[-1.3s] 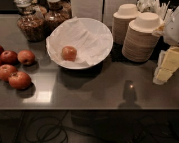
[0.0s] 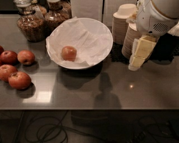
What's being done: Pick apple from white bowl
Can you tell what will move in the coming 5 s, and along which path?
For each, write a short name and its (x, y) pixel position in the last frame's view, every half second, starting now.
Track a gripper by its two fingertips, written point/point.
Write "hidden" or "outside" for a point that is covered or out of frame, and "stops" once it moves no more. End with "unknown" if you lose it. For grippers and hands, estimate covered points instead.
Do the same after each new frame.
robot gripper with yellow fingers: (133, 68)/(128, 21) (126, 66)/(123, 21) (110, 60)/(107, 19) (97, 57)/(95, 19) (88, 56)/(87, 22) (82, 57)/(81, 27) (75, 58)/(75, 33) (72, 59)/(72, 35) (70, 61)/(70, 37) (71, 61)/(70, 41) (70, 61)/(69, 45)

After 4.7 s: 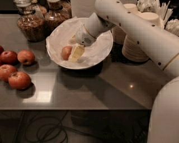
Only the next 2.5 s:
red apple: (69, 53) (69, 54) (72, 53) (80, 49) (89, 36) (94, 26)
robot gripper with yellow fingers: (71, 61)/(70, 42) (70, 61)/(69, 46) (73, 60)/(72, 46) (80, 55)/(79, 41) (90, 43)/(88, 26) (95, 34)/(94, 16)

